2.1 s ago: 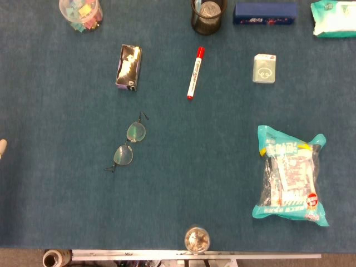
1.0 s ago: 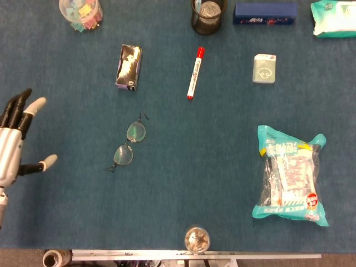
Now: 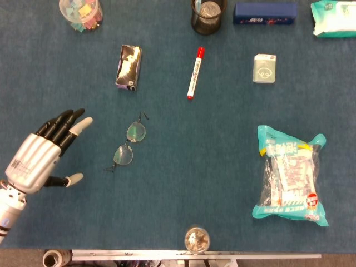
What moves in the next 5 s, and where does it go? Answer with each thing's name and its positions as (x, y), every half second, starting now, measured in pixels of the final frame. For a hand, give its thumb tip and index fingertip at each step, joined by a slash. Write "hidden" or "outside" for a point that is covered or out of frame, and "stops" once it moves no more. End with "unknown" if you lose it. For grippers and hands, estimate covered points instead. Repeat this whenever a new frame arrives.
five-fingered robot hand: (82, 175)/(91, 119) (102, 183)/(112, 126) (120, 184)/(131, 127) (130, 176)/(140, 119) (134, 171)/(140, 113) (130, 166)/(131, 108) (125, 162)/(125, 105) (125, 161)/(123, 104) (128, 166)/(126, 110) (132, 169)/(129, 112) (129, 168)/(127, 113)

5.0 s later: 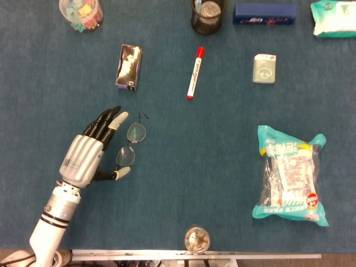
thin-framed eyeglasses: (130, 144) (128, 143) (125, 141) stops
five-fingered robot hand: (129, 168)/(127, 113) (118, 159)/(117, 105) (107, 149)/(107, 97) (106, 139)/(111, 90) (106, 130)/(114, 82) (105, 139)/(110, 89) (88, 151)/(90, 99) (73, 143)/(72, 97) (63, 137)/(58, 91) (81, 131)/(78, 83) (105, 133)/(105, 86)

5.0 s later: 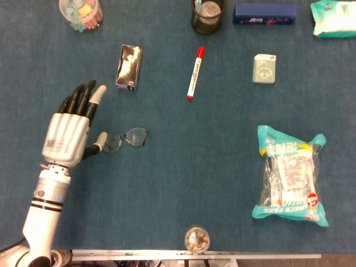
thin-framed eyeglasses: (123, 140) (123, 143) (120, 146) (118, 149) (112, 149) (102, 148) stops
five-fingered robot hand: (105, 133)/(105, 86) (121, 133)/(123, 88) (128, 136)/(132, 93) (130, 138)/(134, 95) (122, 138)/(125, 95) (110, 137)/(111, 95) (102, 130)/(101, 85) (81, 120)/(76, 72) (106, 127)/(102, 77) (124, 133)/(123, 84) (119, 135)/(118, 87)

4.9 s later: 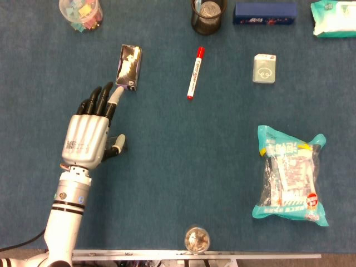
five-fingered robot hand: (122, 135)/(122, 87) (110, 135)/(106, 88) (105, 138)/(100, 92) (103, 141)/(97, 96) (104, 143)/(98, 99) (108, 143)/(103, 98) (107, 139)/(102, 94) (101, 139)/(97, 96) (102, 141)/(99, 98) (95, 138)/(91, 94) (73, 129)/(67, 81)

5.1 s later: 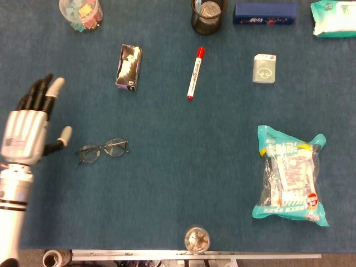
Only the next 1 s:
five-fingered robot hand: (69, 127)/(62, 79) (30, 136)/(29, 101) (11, 139)/(6, 105)

